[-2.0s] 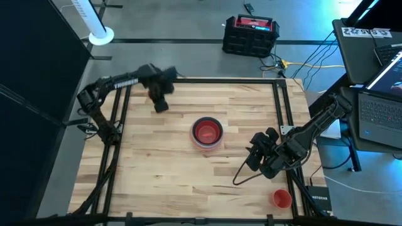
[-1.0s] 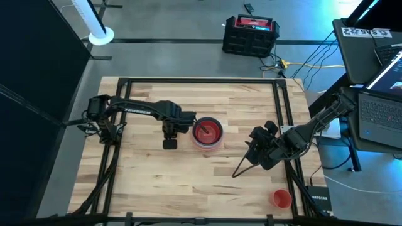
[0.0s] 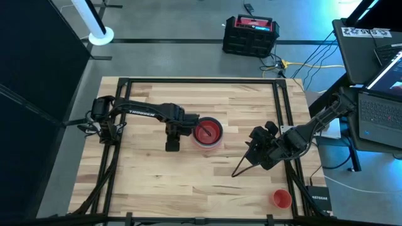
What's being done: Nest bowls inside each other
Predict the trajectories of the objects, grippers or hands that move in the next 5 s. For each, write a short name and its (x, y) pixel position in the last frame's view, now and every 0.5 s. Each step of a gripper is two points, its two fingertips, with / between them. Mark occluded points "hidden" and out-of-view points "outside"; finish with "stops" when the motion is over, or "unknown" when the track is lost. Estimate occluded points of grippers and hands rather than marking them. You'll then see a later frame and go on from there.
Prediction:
red cup: (281, 198) (281, 198) (281, 198) (281, 198) (275, 200) (240, 165) (197, 131) (181, 127) (180, 128) (179, 127) (177, 129)
robot's left gripper: (174, 137)/(174, 139) (170, 131)/(169, 135) (179, 125)/(178, 129) (180, 124)/(180, 127) (177, 124)/(177, 128) (171, 124)/(171, 127) (153, 112)/(153, 116) (137, 105)/(138, 109) stops
robot's right gripper: (246, 142)/(249, 137) (246, 162)/(246, 156) (275, 189)/(274, 183) (282, 193)/(281, 186) (277, 192)/(277, 189) (244, 163)/(244, 163) (198, 126)/(198, 126) (181, 119)/(181, 119) (180, 116)/(180, 116) (179, 118)/(179, 118) (180, 120)/(180, 119)

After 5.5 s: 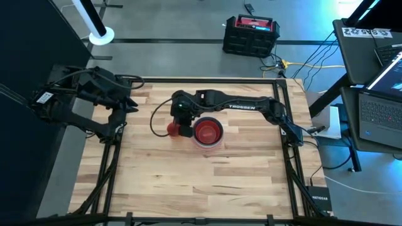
robot's left gripper: (138, 105)/(138, 109) (132, 105)/(132, 106) (110, 95)/(110, 95) (107, 97)/(107, 97) (117, 108)/(117, 108) (129, 114)/(129, 114) (144, 122)/(144, 122) (148, 124)/(148, 124) stops
robot's right gripper: (177, 123)/(177, 120) (195, 123)/(196, 122) (224, 115)/(224, 115) (235, 104)/(235, 104) (245, 101)/(245, 101) (242, 105)/(242, 105) (237, 109)/(237, 109) (237, 116)/(237, 116) (244, 119)/(244, 119) (250, 118)/(250, 118) (248, 121)/(248, 121)

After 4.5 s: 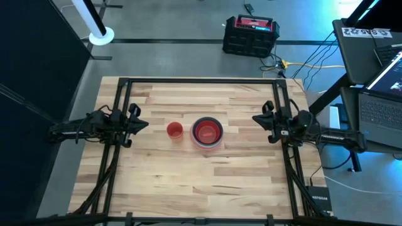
robot's left gripper: (148, 124)/(148, 124) (149, 124)/(149, 124) (151, 126)/(151, 126) (155, 130)/(155, 130) stops

